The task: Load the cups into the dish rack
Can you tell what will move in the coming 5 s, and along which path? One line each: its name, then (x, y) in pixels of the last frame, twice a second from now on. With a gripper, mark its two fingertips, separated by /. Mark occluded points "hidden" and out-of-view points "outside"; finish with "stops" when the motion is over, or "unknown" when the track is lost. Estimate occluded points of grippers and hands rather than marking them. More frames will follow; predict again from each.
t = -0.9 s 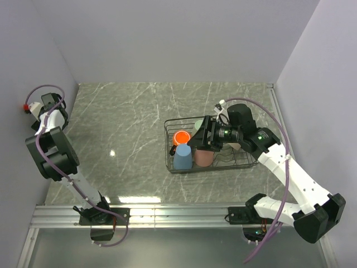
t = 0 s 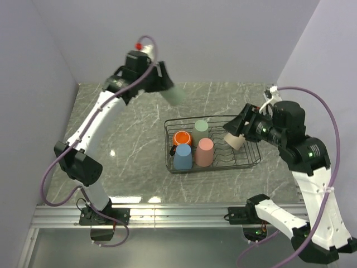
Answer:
pale green cup: (172, 94) (217, 120) (234, 144) (238, 151) (236, 152) (237, 154) (241, 154) stops
robot's left gripper: (160, 86)/(172, 84) (216, 104)/(227, 109) (229, 130)/(240, 137) (236, 136)/(246, 145) (237, 138)/(247, 148) (232, 138)/(247, 153) (233, 133)/(249, 148) (194, 128)/(215, 138) (130, 130)/(153, 130) (121, 125)/(143, 123) (99, 131)/(119, 126)
robot's right gripper: (225, 125)/(237, 129) (233, 132)/(246, 137) (245, 136)/(259, 143) (249, 143)/(263, 149) (248, 143)/(263, 149) (249, 146)/(264, 152) (249, 146)/(264, 152) (236, 143)/(249, 147) (234, 150)/(246, 152) (229, 154)/(242, 156) (233, 149)/(246, 153)

